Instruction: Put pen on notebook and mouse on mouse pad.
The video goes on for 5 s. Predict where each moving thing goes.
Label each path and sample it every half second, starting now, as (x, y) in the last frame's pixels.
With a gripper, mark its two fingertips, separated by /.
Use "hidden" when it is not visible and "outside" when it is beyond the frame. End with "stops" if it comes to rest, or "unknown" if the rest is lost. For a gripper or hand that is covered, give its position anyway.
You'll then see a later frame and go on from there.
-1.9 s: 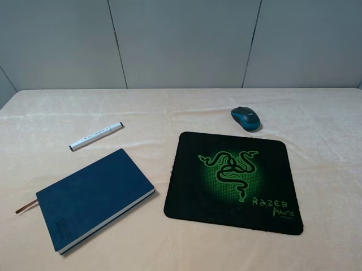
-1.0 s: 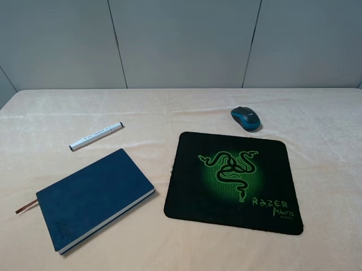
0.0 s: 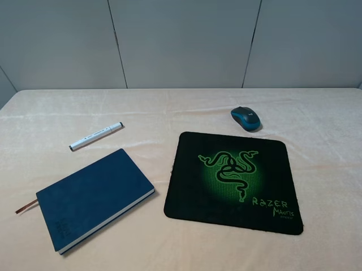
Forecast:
white marker pen: (96, 136) (96, 136) (96, 136) (96, 136) (96, 136) (96, 136) (96, 136) (96, 136) (96, 137) (95, 133) (90, 128)
left gripper: outside outside (0, 104)/(29, 112) (12, 124)/(55, 131) (53, 120)/(87, 131) (76, 123)/(105, 137) (81, 128)/(104, 140) (86, 133)/(103, 143) (91, 137)/(99, 141) (91, 134)/(97, 138) (87, 129)/(93, 132)

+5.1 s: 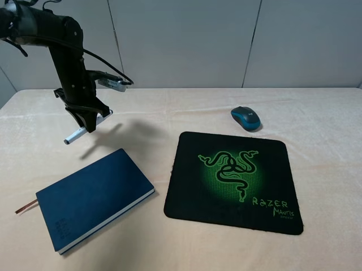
white marker pen: (89, 127) (76, 114) (56, 132) (72, 159) (78, 183) (81, 190) (83, 192) stops
left gripper: (86, 128)/(92, 131) (72, 114)/(80, 118) (53, 132)/(61, 137) (69, 159)/(76, 165) (75, 184)/(81, 190) (78, 190)/(85, 197) (73, 186)/(94, 203) outside outside outside outside

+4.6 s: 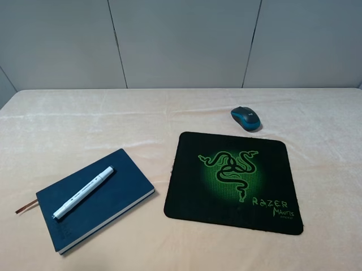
right gripper: outside outside outside outside outside outside outside (312, 67)/(355, 59) (258, 88)/(292, 77) (237, 107)/(266, 96) (233, 121)/(258, 112)

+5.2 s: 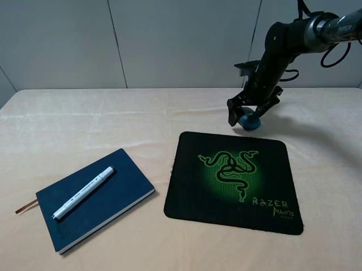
black and blue mouse: (245, 118) (244, 119) (243, 116) (245, 101) (246, 92) (233, 116) (242, 151) (240, 158) (240, 162) stops
right gripper: (232, 125)/(255, 116) (234, 126)/(252, 118) (236, 123)/(250, 116) (238, 107)/(254, 100) (237, 99)/(255, 91) (224, 124)/(243, 115) (231, 159)/(251, 148) (230, 168)/(250, 156) (225, 171)/(255, 154) (224, 174)/(261, 153) outside

